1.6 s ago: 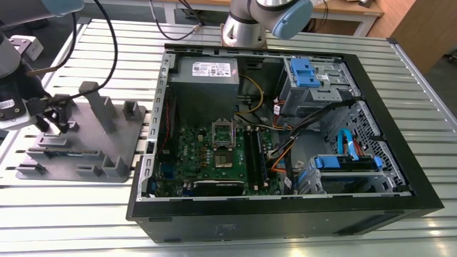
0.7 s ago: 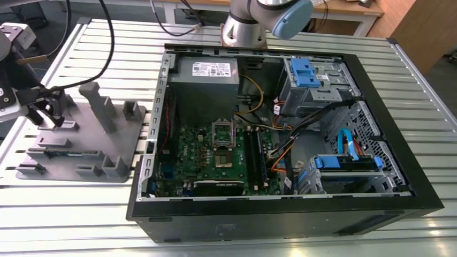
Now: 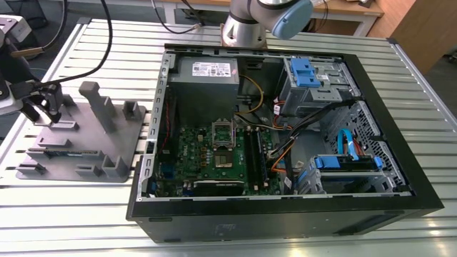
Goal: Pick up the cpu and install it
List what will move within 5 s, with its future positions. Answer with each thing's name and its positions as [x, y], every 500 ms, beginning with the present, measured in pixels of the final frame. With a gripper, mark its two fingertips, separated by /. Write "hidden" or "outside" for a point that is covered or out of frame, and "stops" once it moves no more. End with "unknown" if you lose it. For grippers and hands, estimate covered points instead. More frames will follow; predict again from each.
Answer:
square silver CPU: [44, 121] [43, 119] [41, 117] [39, 115] [37, 112] [34, 109] [29, 104] [21, 95] [14, 86] [6, 77] [2, 72]
gripper: [60, 127]/[41, 126] [58, 125]/[39, 124] [58, 125]/[39, 124] [57, 124]/[38, 123] [55, 121]/[36, 120] [51, 116]/[31, 116] [46, 111]/[25, 110] [39, 103]/[18, 103] [32, 95]/[10, 94] [24, 86]/[1, 85] [20, 81]/outside

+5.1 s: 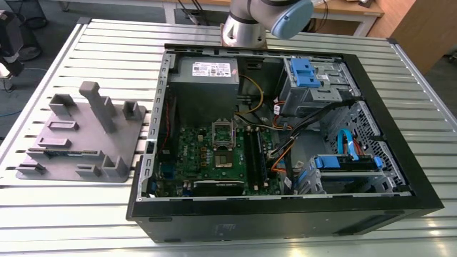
square silver CPU: [1, 71] [1, 71] [3, 71] [7, 71] [12, 71] [21, 72] [32, 72] [44, 73] [57, 74] [70, 74] [84, 74]
gripper: [20, 81]/outside [19, 80]/outside [19, 80]/outside [23, 80]/outside [30, 80]/[6, 80] [39, 81]/[16, 80] [50, 81]/[27, 80] [61, 81]/[38, 80] [73, 81]/[49, 80] [86, 81]/[63, 80] [100, 81]/[77, 80]

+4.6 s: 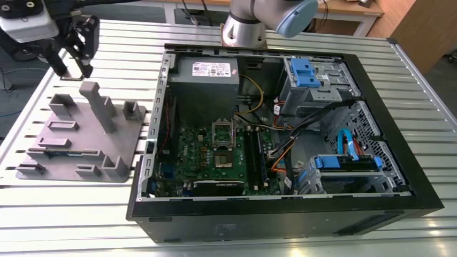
square silver CPU: [73, 74] [87, 75] [101, 75] [115, 75] [129, 75] [142, 76] [156, 76] [170, 76] [184, 77] [197, 77] [212, 78]
gripper: [89, 81]/[66, 80] [103, 81]/[80, 80] [117, 81]/[94, 80] [130, 81]/[107, 80] [143, 81]/[121, 80] [157, 81]/[135, 81] [170, 82]/[148, 81] [183, 82]/[162, 81] [196, 82]/[175, 81] [209, 82]/[188, 81] [225, 82]/[204, 81]

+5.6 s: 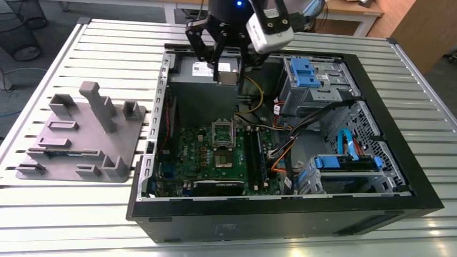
square silver CPU: [228, 79] [233, 79] [235, 81] [235, 83] [235, 90] [235, 96] [234, 103] [234, 109] [233, 115] [233, 119] [233, 121]
gripper: [240, 82]/[219, 81] [247, 82]/[226, 81] [247, 83]/[226, 82] [247, 87]/[226, 86] [247, 94]/[226, 93] [247, 100]/[226, 99] [247, 107]/[226, 106] [247, 113]/[226, 112] [246, 119]/[226, 118] [246, 124]/[225, 123] [246, 124]/[225, 124]

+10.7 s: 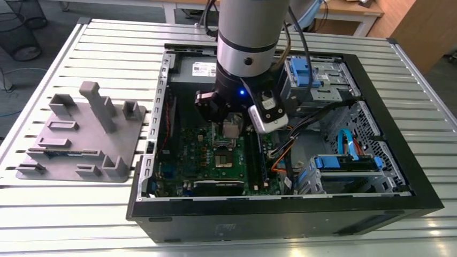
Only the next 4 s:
square silver CPU: [231, 131] [230, 136] [230, 140] [230, 145] [230, 149] [230, 150] [230, 152] stops
gripper: [243, 135]/[224, 134] [243, 138]/[224, 138] [243, 143]/[224, 143] [242, 148]/[224, 148] [243, 154]/[224, 153] [242, 156]/[224, 156] stops

